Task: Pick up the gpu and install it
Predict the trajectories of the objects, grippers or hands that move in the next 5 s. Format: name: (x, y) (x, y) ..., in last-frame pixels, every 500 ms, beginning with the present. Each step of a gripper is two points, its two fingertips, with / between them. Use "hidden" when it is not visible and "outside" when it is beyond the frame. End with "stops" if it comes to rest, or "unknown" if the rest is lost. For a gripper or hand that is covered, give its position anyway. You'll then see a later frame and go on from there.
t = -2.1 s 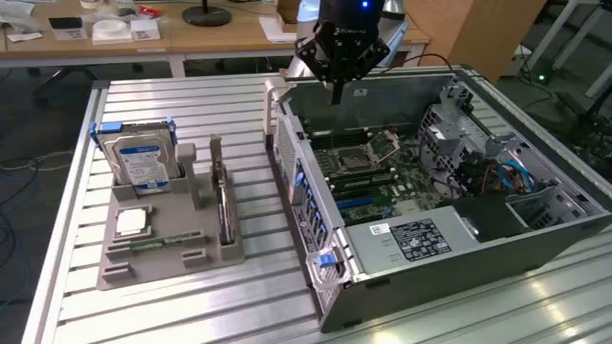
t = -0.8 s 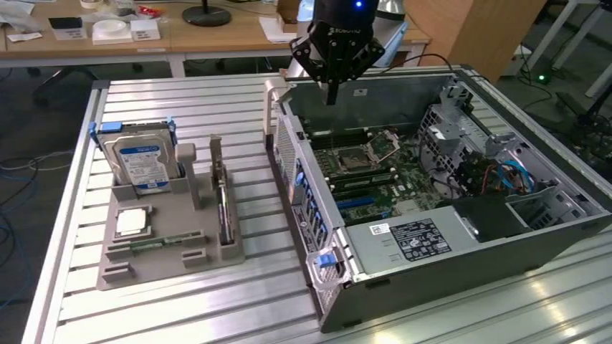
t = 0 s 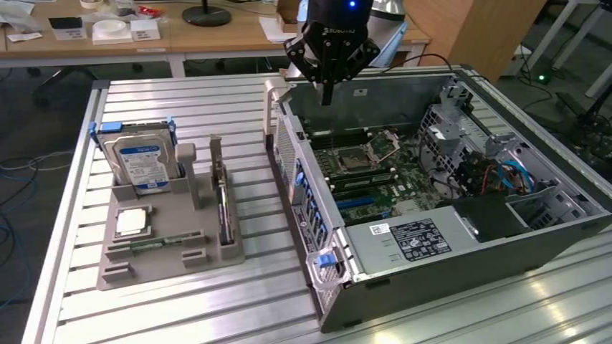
gripper: (323, 101)/(322, 101) (320, 101)/(320, 102) (317, 102)/(317, 102) (314, 102)/(314, 102) (310, 102)/(310, 102) (307, 103)/(306, 103) (302, 103)/(302, 103) (298, 103)/(298, 103) (295, 104)/(294, 104) (291, 104)/(290, 104) (286, 104)/(286, 105)

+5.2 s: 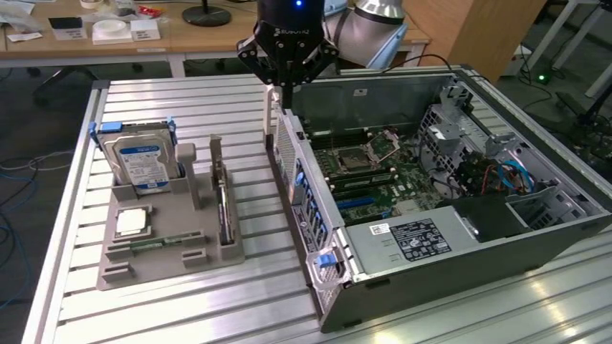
gripper: (284, 105)/(284, 105) (278, 105)/(278, 105) (273, 106)/(272, 106) (268, 106)/(267, 106) (263, 107)/(263, 107) (257, 107)/(256, 107) (248, 108)/(247, 108) (237, 110)/(237, 110) (227, 111)/(227, 111) (218, 112)/(218, 112) (209, 113)/(208, 113)

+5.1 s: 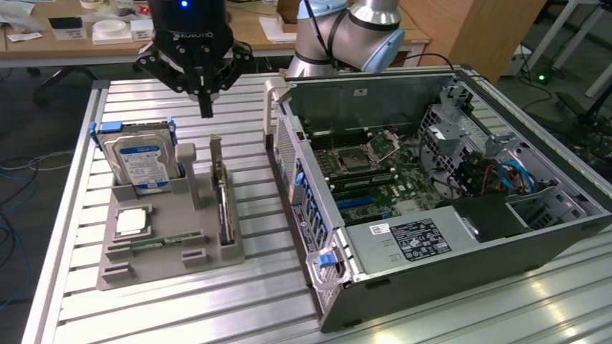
gripper: (207, 113)/(207, 113) (205, 113)/(205, 114) (205, 113)/(205, 114) (205, 113)/(205, 114) (208, 113)/(202, 114) (216, 113)/(194, 114) (221, 112)/(186, 114) (224, 112)/(181, 115) (224, 115)/(182, 118) (225, 121)/(183, 124) (225, 126)/(184, 129)

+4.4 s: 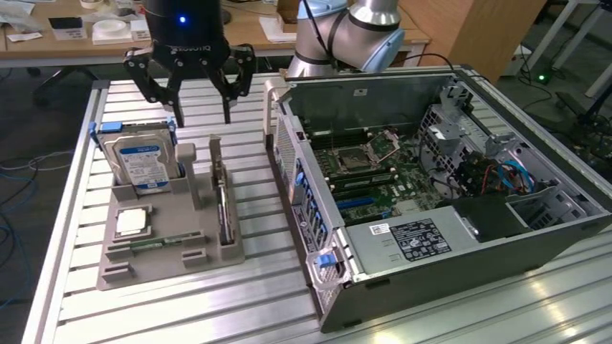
gripper: (225, 119)/(182, 123) (225, 125)/(184, 128) (224, 130)/(184, 133) (223, 135)/(182, 139) (226, 138)/(180, 142) (227, 144)/(181, 148) (228, 149)/(182, 152) (229, 154)/(184, 158) (230, 160)/(186, 164) (234, 165)/(190, 169) (237, 169)/(195, 174)

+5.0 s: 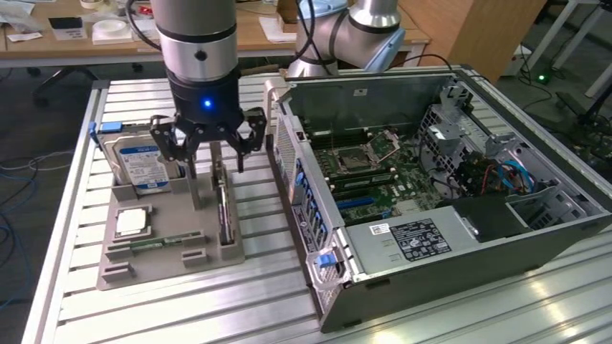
gripper: (237, 169)/(195, 174) (238, 173)/(196, 179) (238, 178)/(197, 183) (238, 182)/(197, 187) (239, 185)/(198, 191) (239, 189)/(199, 195) (239, 192)/(200, 198) (239, 193)/(200, 199) (239, 195)/(200, 201) (239, 199)/(201, 204) (240, 202)/(202, 208)

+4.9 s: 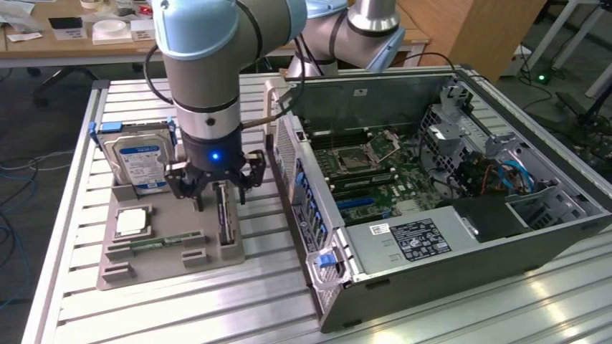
gripper: (240, 201)/(201, 207) (240, 206)/(202, 212) (241, 209)/(203, 214) (241, 209)/(203, 214) (239, 209)/(204, 215) (235, 211)/(209, 215) (232, 212)/(212, 215) stops

